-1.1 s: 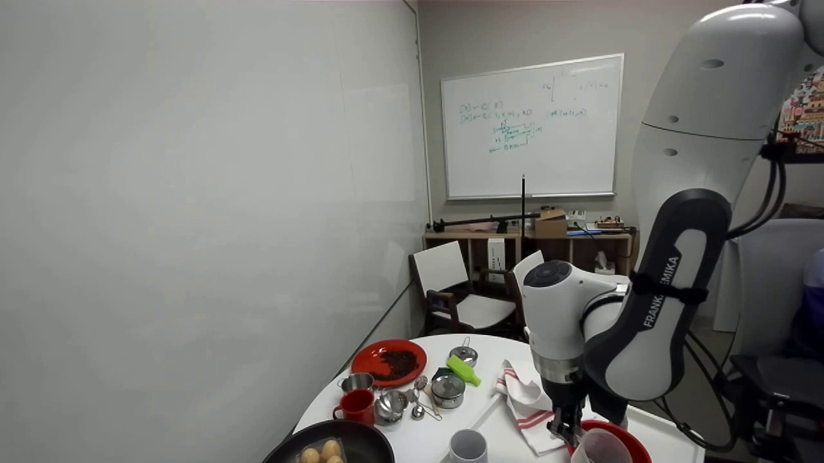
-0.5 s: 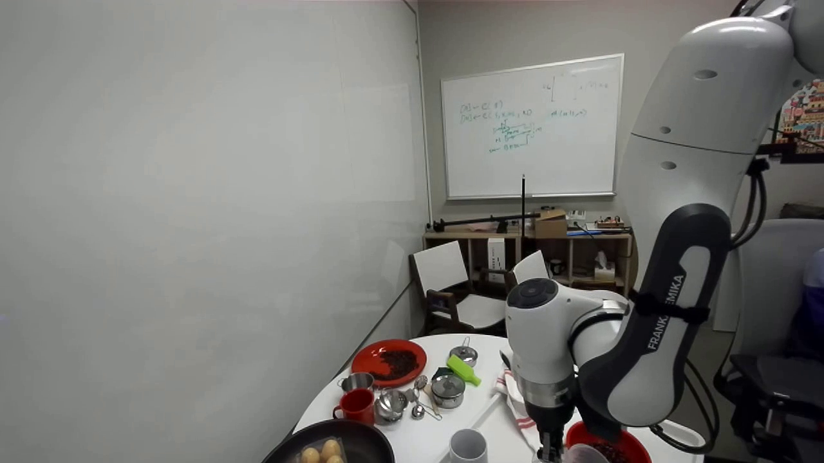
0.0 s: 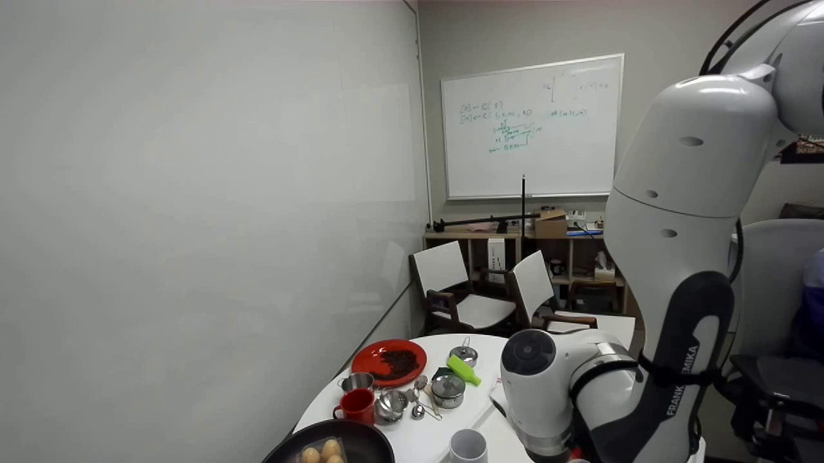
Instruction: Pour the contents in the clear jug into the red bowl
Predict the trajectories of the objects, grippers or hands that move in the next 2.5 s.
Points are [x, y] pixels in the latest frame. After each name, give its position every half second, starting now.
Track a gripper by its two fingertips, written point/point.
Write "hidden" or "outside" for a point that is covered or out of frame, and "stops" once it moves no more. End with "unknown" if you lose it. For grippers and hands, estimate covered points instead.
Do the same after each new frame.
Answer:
gripper: outside outside outside outside [539, 457]/outside [512, 368]/[515, 412]

